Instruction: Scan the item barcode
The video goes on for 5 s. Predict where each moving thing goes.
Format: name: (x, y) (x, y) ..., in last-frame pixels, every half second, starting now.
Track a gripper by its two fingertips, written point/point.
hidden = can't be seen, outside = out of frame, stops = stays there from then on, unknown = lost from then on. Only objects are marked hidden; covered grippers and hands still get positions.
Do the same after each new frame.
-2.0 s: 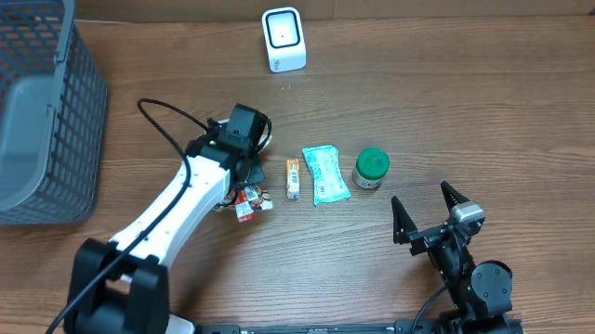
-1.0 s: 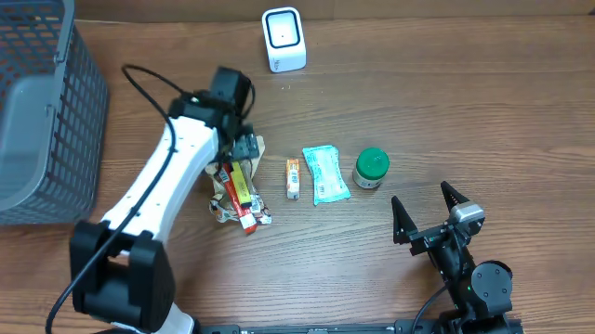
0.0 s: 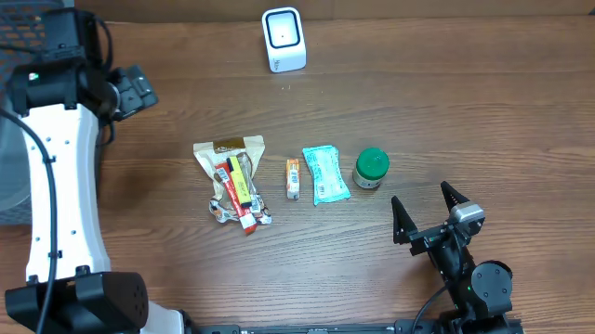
robot's left gripper: (94, 122)/(143, 97) (75, 129)/(124, 101) stops
robot's right gripper: (396, 199)/(442, 184) (396, 199)/(441, 184) (396, 199)/(441, 184) (396, 199)/(441, 184) (396, 199)/(442, 184) (396, 199)/(442, 184) (396, 199)/(442, 184) (399, 197)/(444, 184) (411, 198)/(458, 183) (417, 163)/(468, 155) (371, 146)/(375, 146)

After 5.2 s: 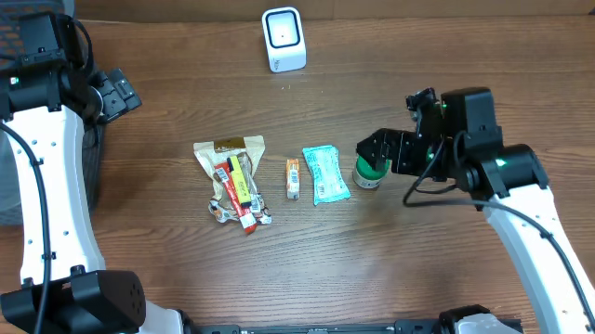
white jar with green lid: (371, 168) (371, 168) (371, 168) (372, 172) (375, 176) (375, 176) (376, 177) (377, 178) (378, 180) (372, 185) (342, 203)
robot's right gripper: (359, 149)/(393, 152) (362, 151)/(400, 162) (354, 162)/(391, 168) (364, 172)/(391, 176) (360, 171)/(397, 176) (360, 173)/(394, 178) (361, 177)/(395, 181) (365, 177)/(395, 181) (364, 176)/(397, 181) (368, 187)/(396, 190) (327, 196)/(351, 206)

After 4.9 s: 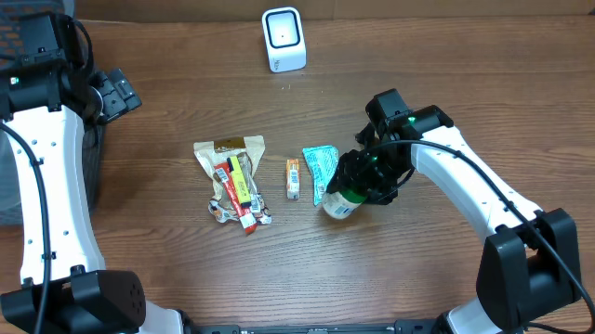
white jar with green lid: (345, 199) (332, 216) (332, 215) (342, 171) (339, 90) (324, 27) (311, 19) (297, 11) (349, 34) (436, 93) (458, 153)
robot's right gripper: (331, 191)/(356, 200) (317, 206)/(340, 221) (318, 208)/(340, 225) (332, 178)/(357, 185) (338, 70)/(369, 70) (302, 26)/(329, 18) (282, 9)/(307, 1) (284, 7)/(308, 3) outside (429, 91)/(459, 99) (448, 153)/(473, 165)

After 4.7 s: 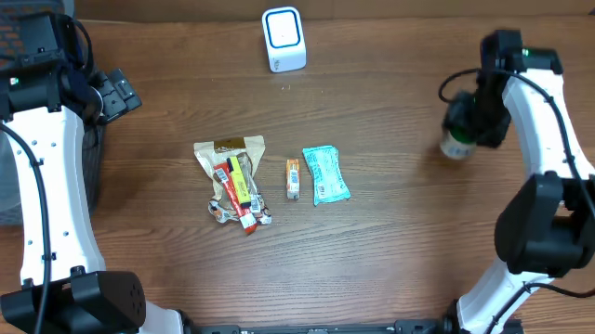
white jar with green lid: (459, 139) (456, 162) (453, 159) stops
teal packet: (326, 174) (326, 174) (326, 174) (326, 174) (327, 174) (328, 174) (331, 175) (346, 179) (353, 180) stops
robot's right gripper: (446, 127)/(473, 138) (445, 155)/(473, 169) (449, 132)/(476, 146) (369, 137)/(396, 141) (316, 163)/(340, 161) (327, 170)/(351, 172) (331, 173)/(356, 177) (356, 178)/(382, 187) (363, 173)/(379, 177) (363, 175)/(374, 176) (364, 162)/(380, 166)

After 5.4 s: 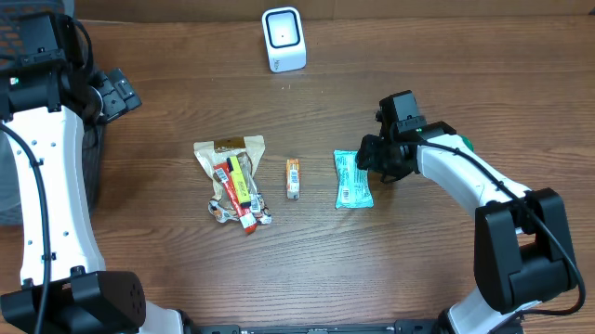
teal packet: (353, 179) (352, 184) (352, 189) (354, 190) (354, 189) (350, 189) (341, 185) stops
robot's right gripper: (358, 160)/(375, 163) (364, 184)/(379, 188) (359, 171)/(380, 176) (363, 177)/(381, 182) (368, 180)/(384, 186) (371, 183)/(375, 185) (360, 176)/(360, 176) (363, 172)/(363, 172) stops

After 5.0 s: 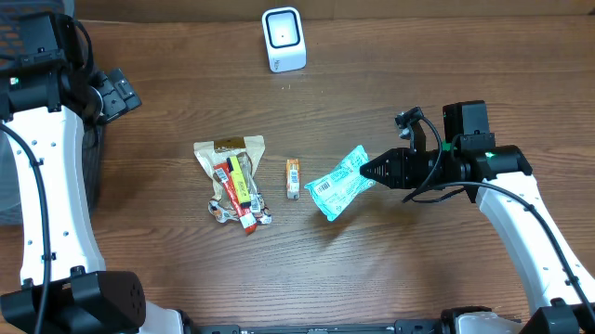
teal packet: (340, 183) (341, 178) (347, 167) (337, 125) (326, 81) (314, 36) (300, 15) (297, 13) (298, 19) (298, 22) hidden
robot's right gripper: (363, 171)/(363, 171) (364, 166)/(364, 166) (370, 158)/(370, 158) (374, 128)/(374, 128) (388, 37)/(388, 37) (341, 25)/(341, 25) outside (302, 22)/(302, 22) (302, 24)/(302, 24) (312, 16)/(312, 16) (393, 113)/(393, 113)

